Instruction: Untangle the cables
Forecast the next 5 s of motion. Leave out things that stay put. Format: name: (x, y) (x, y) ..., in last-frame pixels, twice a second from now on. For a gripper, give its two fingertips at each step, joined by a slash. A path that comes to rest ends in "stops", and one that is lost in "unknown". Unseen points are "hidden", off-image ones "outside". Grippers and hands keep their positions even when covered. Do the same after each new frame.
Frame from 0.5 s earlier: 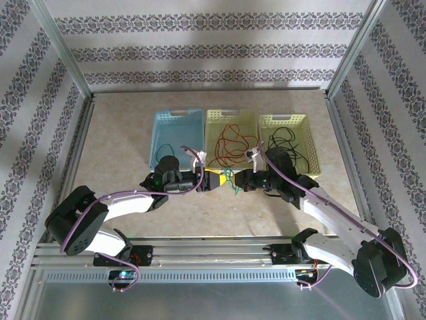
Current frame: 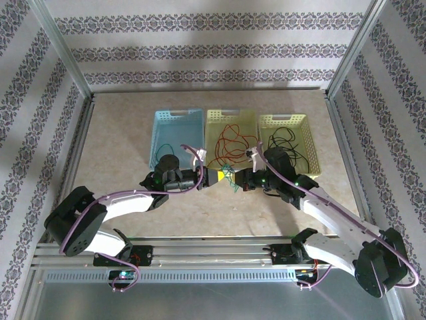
long green cable: (231, 179) (254, 163) (277, 148) (254, 149) (217, 150) (198, 151) (189, 155) stops
short green cable: (228, 173) (207, 165) (186, 156) (182, 158) stops
robot's left gripper: (223, 173)/(223, 173) (201, 173)/(201, 173) (179, 164)/(179, 164) (174, 142)/(175, 142) (158, 131)/(176, 127) (120, 174)/(138, 165) (116, 174)/(136, 164) (105, 175)/(130, 164) (101, 178)/(125, 170) (107, 162)/(130, 155) (114, 153)/(138, 148)
robot's right gripper: (233, 177)/(233, 177) (274, 159)/(274, 159) (306, 154)/(306, 154) (266, 145)/(266, 145) (234, 151)/(234, 151) (201, 127)/(201, 127) (187, 135)/(197, 136) (238, 130)/(262, 127) (282, 159)/(306, 160) (281, 143)/(305, 144) (278, 146)/(301, 147)

